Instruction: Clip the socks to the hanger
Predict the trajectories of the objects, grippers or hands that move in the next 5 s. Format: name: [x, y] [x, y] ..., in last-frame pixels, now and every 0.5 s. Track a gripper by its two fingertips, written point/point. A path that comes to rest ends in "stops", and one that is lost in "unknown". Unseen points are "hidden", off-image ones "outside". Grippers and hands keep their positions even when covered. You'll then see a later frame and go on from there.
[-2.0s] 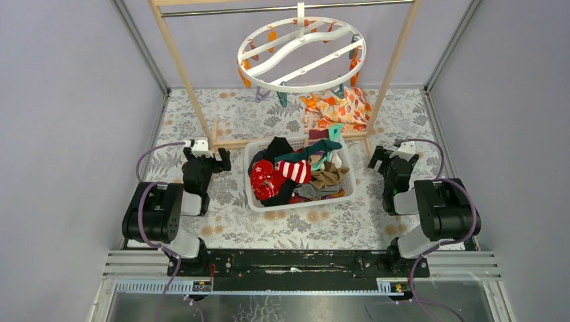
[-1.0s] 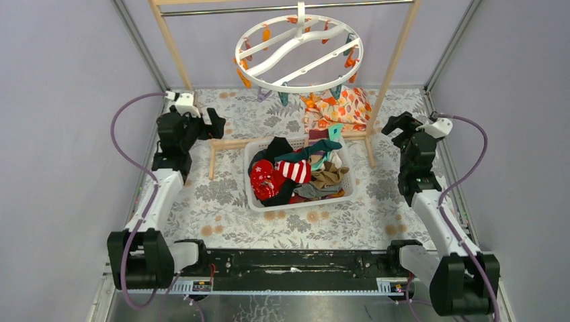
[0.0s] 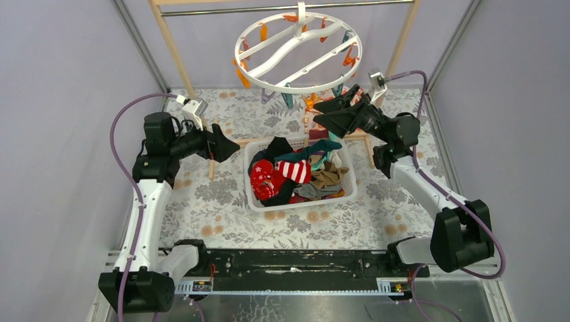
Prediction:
robot's left gripper: [222, 138]/[240, 145] [224, 137]/[241, 146] [225, 138]/[242, 147] [224, 138]/[241, 148] [222, 137]/[240, 147] [219, 137]/[238, 148] [217, 130]/[236, 140] [234, 107]/[249, 115] [234, 100]/[246, 105] [235, 98]/[243, 101] [234, 98]/[243, 101]
robot's right gripper: [314, 117]/[314, 105] [307, 114]/[308, 102] [306, 108]/[308, 101] [300, 106]/[301, 100] [293, 106]/[294, 101] [288, 99]/[290, 97] [288, 100]/[290, 99] [274, 106]/[277, 104] [275, 108]/[278, 106] [273, 113]/[279, 110] [273, 111]/[282, 106]

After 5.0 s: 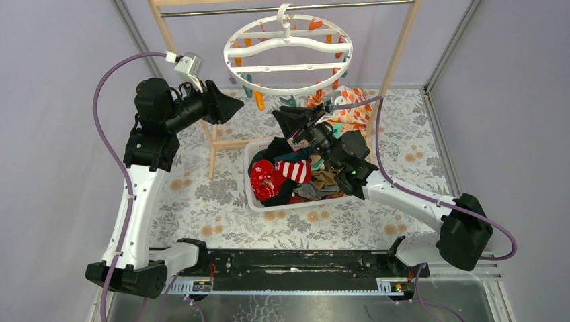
robot's left gripper: [234, 98]/[243, 101] [235, 99]/[244, 102] [236, 100]/[245, 103] [235, 99]/[244, 103] [235, 99]/[246, 104] [252, 101]/[265, 108] [259, 99]/[272, 104] [262, 96]/[271, 99] [264, 96]/[270, 97] [261, 91]/[267, 91] [259, 90]/[263, 91]
robot's right gripper: [274, 111]/[281, 106] [271, 115]/[285, 106] [274, 117]/[291, 104] [277, 108]/[279, 106] [268, 113]/[271, 111] [263, 111]/[266, 109] [260, 108]/[264, 107] [257, 107]/[260, 106] [257, 108]/[261, 107] [247, 119]/[264, 110] [279, 153]/[301, 143]

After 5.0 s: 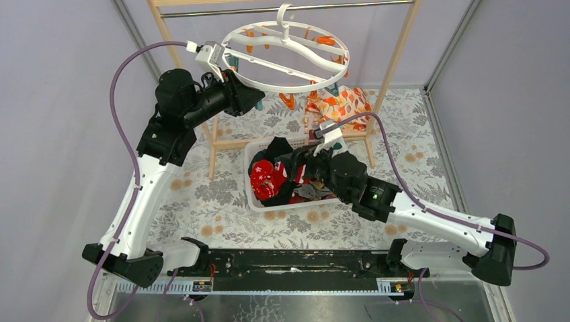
red and white striped sock: [293, 171] [292, 171] [288, 165] [288, 166] [284, 169] [283, 170] [284, 173] [292, 176] [293, 177] [288, 174] [278, 167]
robot's right gripper: [281, 157]/[302, 147] [286, 178]/[302, 169] [299, 162]/[299, 162] [309, 161]/[309, 161] [291, 161]/[291, 161] [307, 160]/[311, 159] [298, 174]/[319, 154] [288, 204]/[290, 179] [282, 193]/[278, 177] [277, 178]/[277, 178] [287, 170]/[287, 170]

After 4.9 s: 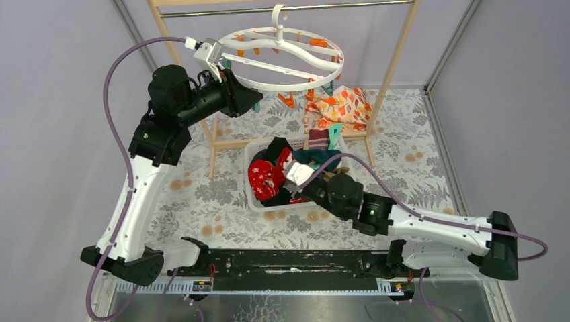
red and white striped sock: [281, 168] [273, 165] [266, 152] [264, 149] [264, 147] [265, 144] [266, 142] [266, 142] [263, 144] [257, 146] [251, 141]
robot's left gripper: [257, 92]/[262, 93] [260, 93]/[264, 94] [260, 94]/[264, 95] [260, 94]/[264, 96] [259, 95]/[264, 96] [259, 95]/[264, 96] [251, 92]/[268, 98] [244, 100]/[265, 112] [251, 139]/[266, 149] [251, 140]/[252, 140] [243, 134]/[243, 134]
robot's right gripper: [287, 168]/[287, 168] [275, 159]/[275, 159] [263, 135]/[263, 135] [261, 131]/[261, 131] [262, 129]/[262, 129] [262, 123]/[262, 123] [262, 120]/[262, 120] [261, 118]/[261, 118] [247, 119]/[247, 119] [241, 124]/[243, 123] [263, 132]/[276, 124]

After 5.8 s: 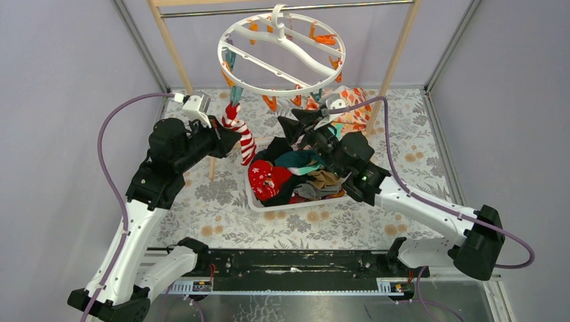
red and white striped sock: [241, 133] [240, 131] [245, 121] [256, 103] [229, 132] [232, 126] [237, 122] [243, 118] [249, 115] [245, 118] [239, 122]
robot's left gripper: [241, 134]/[241, 134] [239, 130]/[239, 130] [236, 128]/[238, 128] [216, 127]/[238, 130] [243, 107]/[261, 109] [254, 97]/[267, 98] [258, 97]/[263, 97] [259, 96]/[259, 96] stops
robot's right gripper: [279, 116]/[292, 109] [269, 108]/[279, 101] [268, 105]/[270, 104] [268, 104]/[270, 102] [255, 108]/[258, 106] [253, 108]/[256, 106] [253, 107]/[256, 105] [253, 126]/[276, 110] [296, 167]/[319, 155] [291, 189]/[305, 182] [261, 178]/[273, 173]

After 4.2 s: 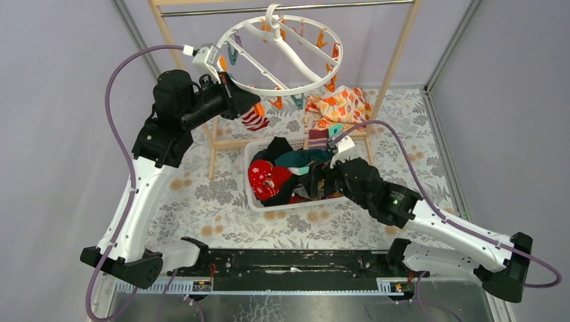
red and white striped sock: [251, 113] [242, 121] stops
red snowflake sock: [262, 181] [262, 181] [262, 181] [261, 181] [261, 178] [266, 162] [279, 156] [295, 150] [278, 173] [284, 186] [284, 186]
robot's right gripper: [301, 178]/[322, 169] [279, 187]/[294, 180] [257, 177]/[268, 174] [253, 176]/[263, 175] [255, 167]/[256, 167] [262, 145]/[262, 145] [276, 142]/[276, 142] [305, 124]/[305, 124] [262, 174]/[265, 170] [285, 172]/[298, 169] [316, 184]/[326, 185]

